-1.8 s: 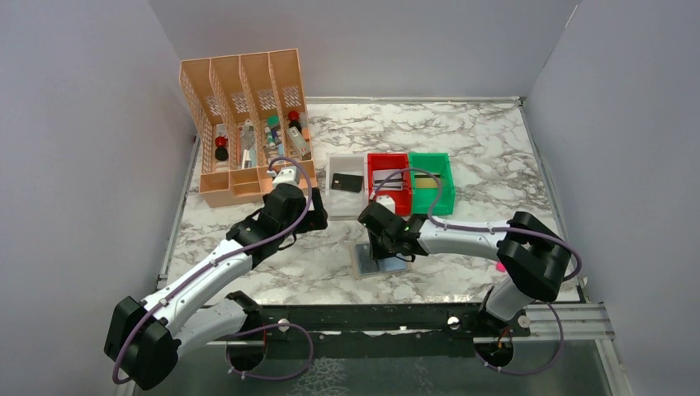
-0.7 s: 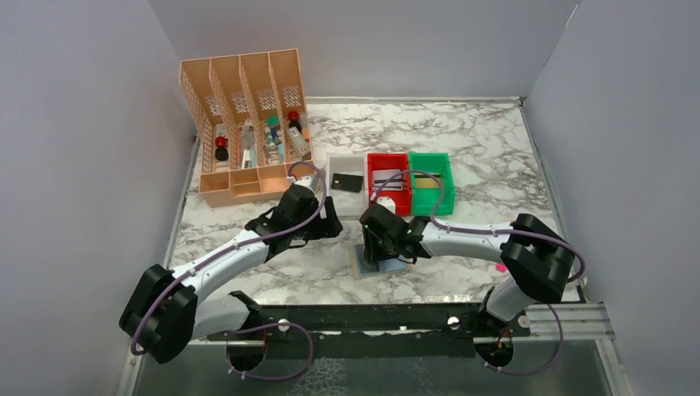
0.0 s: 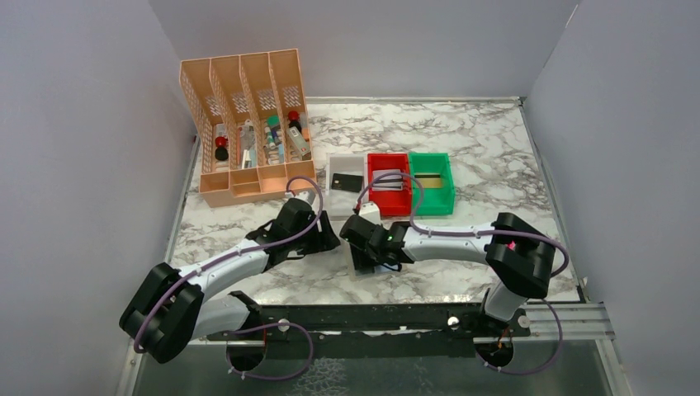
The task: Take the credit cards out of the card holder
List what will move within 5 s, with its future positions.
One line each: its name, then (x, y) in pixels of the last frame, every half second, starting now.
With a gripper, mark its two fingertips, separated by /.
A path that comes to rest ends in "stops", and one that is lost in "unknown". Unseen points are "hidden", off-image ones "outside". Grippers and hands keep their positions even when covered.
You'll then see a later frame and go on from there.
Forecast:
robot's left gripper: (322, 245)/(339, 242) (325, 245)/(342, 242) (328, 248)/(344, 245) (333, 251)/(347, 249) (336, 254)/(349, 252) (345, 257)/(354, 255) (347, 260)/(352, 259) (347, 260)/(352, 258) (351, 260)/(351, 260) (355, 256)/(355, 256) (355, 255)/(355, 255)
robot's right gripper: (358, 260)/(372, 256) (363, 256)/(363, 256) (365, 257)/(365, 257) (364, 256)/(367, 255) (363, 261)/(371, 259) (367, 259)/(371, 259) (367, 260)/(371, 260) (366, 259)/(370, 260) (364, 258)/(370, 258) (356, 259)/(367, 256) (357, 262)/(359, 262)

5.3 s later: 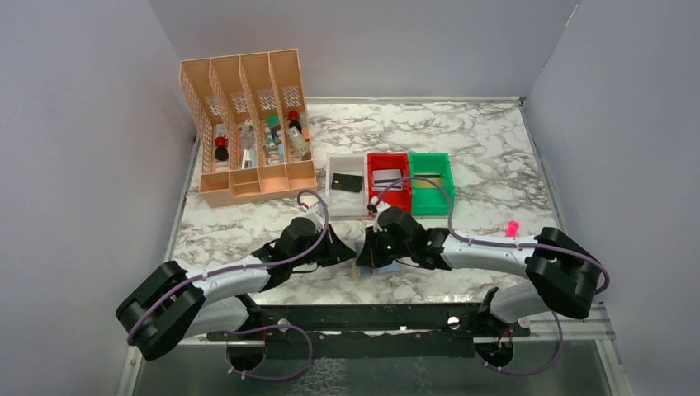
robot's left gripper: (356, 254)/(356, 254) (350, 251)/(350, 251) (348, 254)/(348, 254) (343, 250)/(348, 249) (333, 243)/(348, 241) (358, 245)/(371, 242) (361, 250)/(373, 248) (363, 254)/(370, 252) stops
robot's right gripper: (359, 261)/(359, 261) (364, 256)/(364, 256) (387, 251)/(388, 250) (383, 247)/(389, 246) (373, 251)/(382, 250) (373, 243)/(381, 242) (376, 248)/(384, 248) stops

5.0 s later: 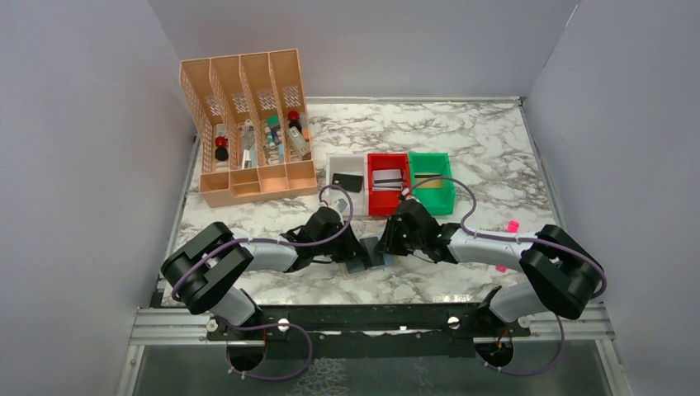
black credit card: (371, 253) (365, 248) (357, 239) (350, 231) (350, 229) (357, 233) (361, 236) (362, 230) (364, 204) (354, 186) hidden
robot's left gripper: (366, 256)/(368, 255) (364, 255)/(364, 255) (353, 241)/(353, 241) (349, 237)/(349, 237) (337, 225)/(337, 225) (352, 236)/(352, 236) (354, 240)/(354, 240) (355, 237)/(355, 237) (342, 228)/(356, 233) (285, 210)/(316, 208) (266, 210)/(299, 207)
robot's right gripper: (377, 248)/(382, 249) (378, 247)/(384, 248) (382, 245)/(390, 246) (376, 237)/(394, 237) (371, 233)/(385, 233) (363, 238)/(370, 236) (365, 234)/(365, 234) (366, 238)/(366, 238) (368, 228)/(368, 228) (361, 190)/(361, 190) (350, 175)/(350, 175)

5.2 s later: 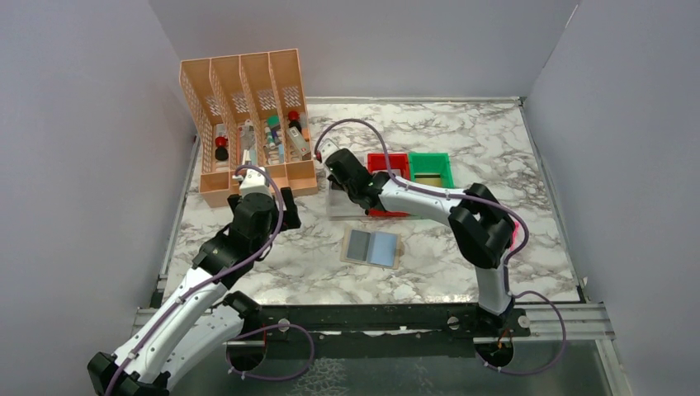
card holder with blue sleeves: (371, 248) (371, 248) (371, 248) (371, 248) (371, 248) (370, 249) (370, 249) (369, 251) (365, 254) (359, 259) (357, 260)
robot's left gripper: (262, 210)/(295, 206) (258, 209)/(292, 204) (256, 208)/(289, 203) (257, 209)/(290, 203) (257, 209)/(291, 204) (259, 210)/(292, 206) (259, 211)/(293, 206) (259, 211)/(293, 206) (261, 211)/(294, 206) (295, 226)/(322, 222) (326, 235)/(344, 233)
robot's right gripper: (353, 175)/(353, 175) (351, 177)/(351, 177) (343, 185)/(348, 177) (364, 202)/(376, 197) (366, 241)/(376, 241) (359, 245)/(371, 244) (351, 243)/(366, 241) (355, 243)/(358, 242) (357, 247)/(357, 247) (348, 256)/(348, 256) (351, 255)/(351, 255)

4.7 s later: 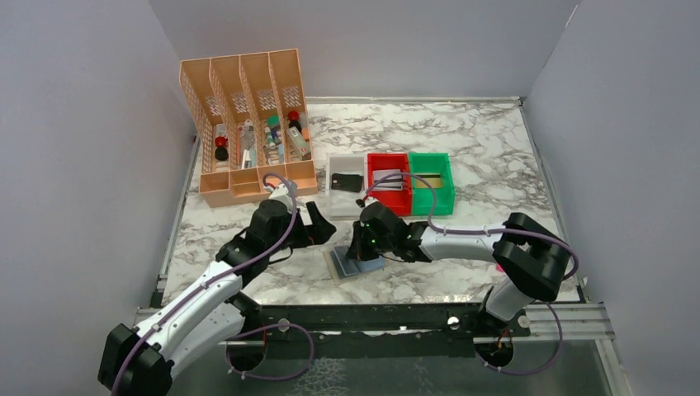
robot's left gripper: (310, 231)/(335, 228) (329, 240)/(346, 237) (342, 250)/(356, 247) (354, 250)/(367, 248) (364, 247)/(376, 246) (348, 242)/(365, 239) (349, 249)/(366, 247) (355, 255)/(366, 252) (354, 257)/(362, 253) stops
robot's right gripper: (348, 255)/(348, 255) (351, 254)/(351, 254) (352, 253)/(352, 253) (356, 249)/(361, 249) (387, 242)/(394, 244) (370, 246)/(376, 246) stops

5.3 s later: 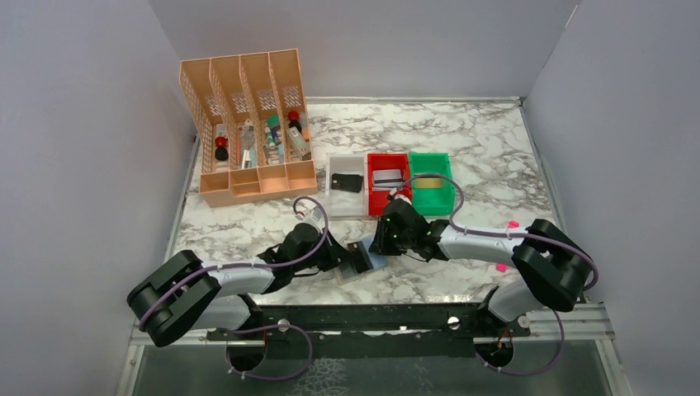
black credit card: (360, 257) (348, 239) (345, 237) (357, 235) (362, 242) (362, 241) (362, 241) (364, 223) (359, 191) (339, 184) hidden
robot's left gripper: (354, 256)/(354, 256) (343, 241)/(343, 241) (340, 236)/(340, 236) (352, 235)/(352, 235) (356, 241)/(356, 241) (356, 240)/(356, 240) (354, 236)/(355, 237) (314, 214)/(339, 215) (271, 206)/(302, 203) (254, 207)/(287, 201) (250, 207)/(283, 200)
robot's right gripper: (372, 248)/(378, 249) (375, 248)/(380, 248) (370, 234)/(386, 233) (369, 235)/(379, 234) (364, 237)/(366, 236) (365, 243)/(365, 242) (366, 241)/(366, 241) (368, 217)/(368, 217) (357, 187)/(357, 187) (349, 178)/(349, 178) (344, 176)/(344, 176)

